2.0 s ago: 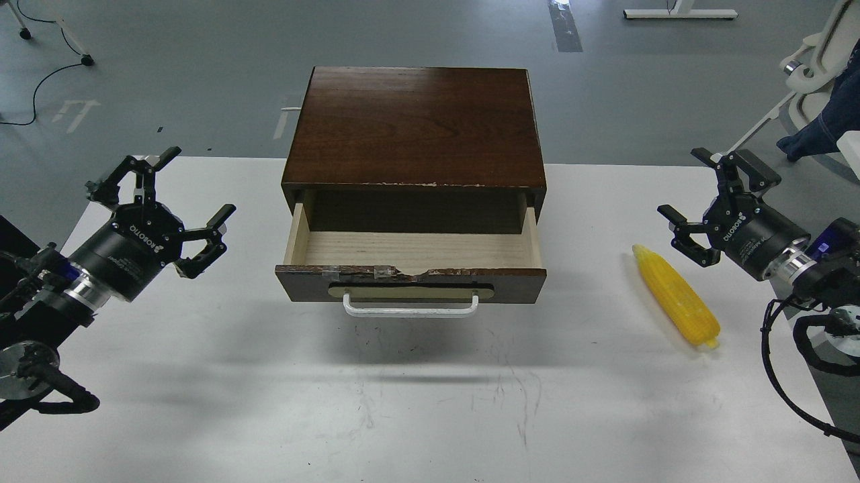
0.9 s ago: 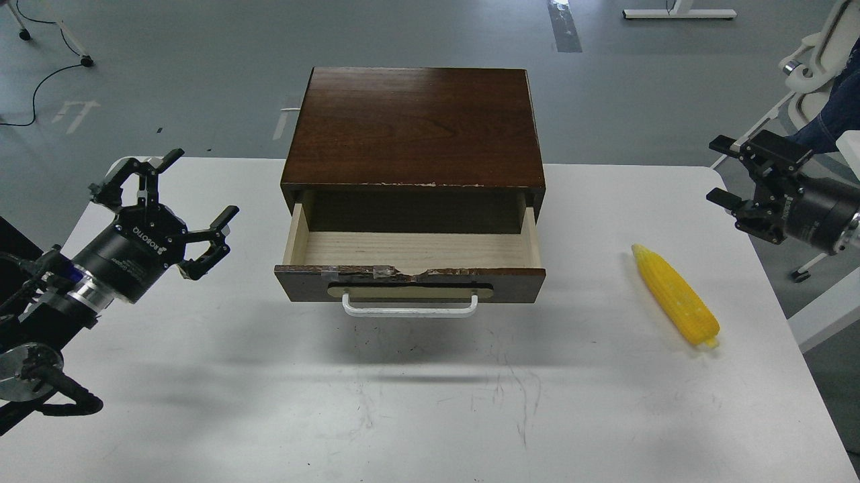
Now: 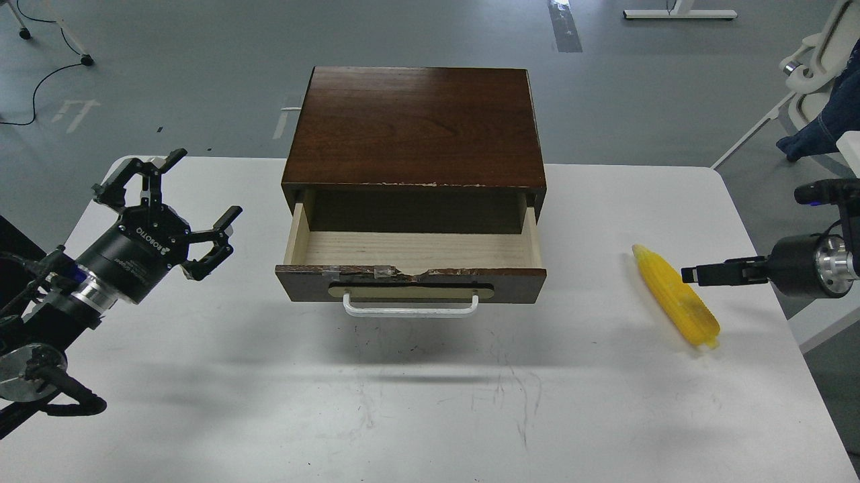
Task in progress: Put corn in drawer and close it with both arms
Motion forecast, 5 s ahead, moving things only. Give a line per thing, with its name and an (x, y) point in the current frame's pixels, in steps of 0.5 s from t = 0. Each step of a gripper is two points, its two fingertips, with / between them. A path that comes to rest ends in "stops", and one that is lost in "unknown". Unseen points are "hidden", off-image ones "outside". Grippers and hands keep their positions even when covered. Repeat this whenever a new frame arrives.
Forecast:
yellow corn cob: (677, 297) (677, 297) (675, 297) (600, 215) (498, 100) (439, 181) (422, 238) (429, 237) (426, 242) stops
robot's left gripper: (175, 148)/(229, 199) (176, 150)/(230, 201) (175, 150)/(229, 201) (177, 149)/(231, 200) (176, 149)/(230, 200) (172, 148)/(227, 200) (171, 147)/(226, 198) (169, 145)/(224, 196) (87, 108)/(152, 157) (177, 27)/(230, 95) (441, 188)/(429, 172)
robot's right gripper: (684, 280)/(728, 275) (648, 293)/(689, 284) (668, 306)/(668, 306) (612, 150)/(614, 150) (479, 133)/(482, 130) (438, 216)/(456, 187) (434, 226)/(462, 182) (512, 100)/(552, 90) (682, 125)/(682, 173) (682, 188)/(676, 236) (680, 190)/(665, 241)

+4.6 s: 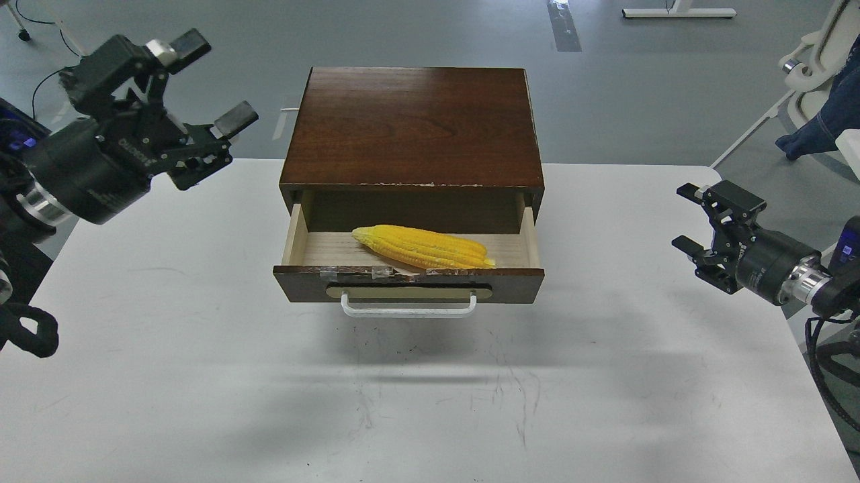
yellow corn cob: (423, 247) (423, 247) (423, 247) (423, 247) (423, 247) (423, 246) (423, 244) (423, 244) (423, 241) (424, 219) hidden
wooden drawer with white handle: (411, 256) (411, 256) (411, 256) (411, 256) (411, 256) (411, 255) (410, 254) (410, 254) (410, 250) (408, 230) (410, 217)
robot's left gripper: (223, 43)/(266, 104) (474, 240)/(456, 212) (508, 389)/(508, 389) (471, 347)/(471, 347) (439, 318)/(439, 318) (428, 316)/(428, 316) (423, 306)/(423, 306) (422, 317)/(422, 317) (422, 313)/(422, 313) (399, 281)/(399, 281) (388, 248)/(388, 248)
robot's right gripper: (681, 190)/(675, 238) (678, 193)/(663, 244) (679, 196)/(664, 247) (678, 199)/(664, 250) (678, 203)/(664, 254) (675, 204)/(661, 255) (675, 205)/(661, 256) (675, 206)/(661, 256) (676, 208)/(661, 258) stops

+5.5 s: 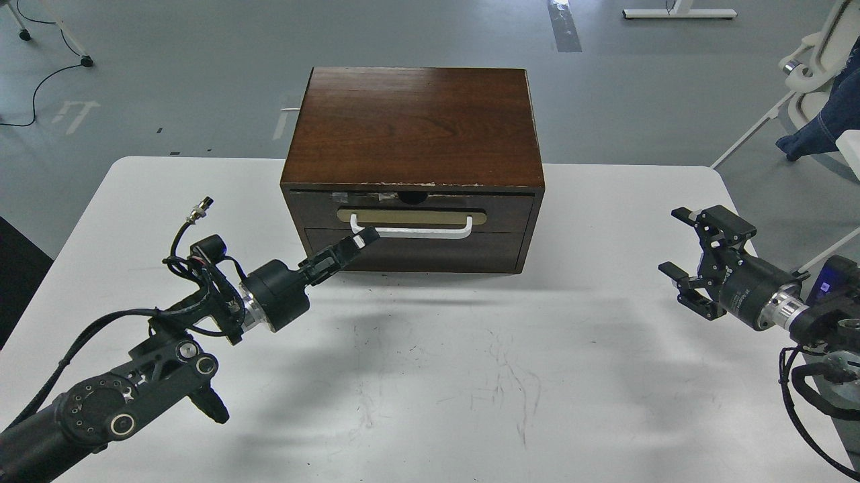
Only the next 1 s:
robot's left gripper: (374, 225)/(374, 225) (377, 264)/(369, 271) (269, 166)/(292, 211)
robot's right gripper: (677, 212)/(663, 262) (678, 216)/(664, 266) (689, 188)/(671, 238)

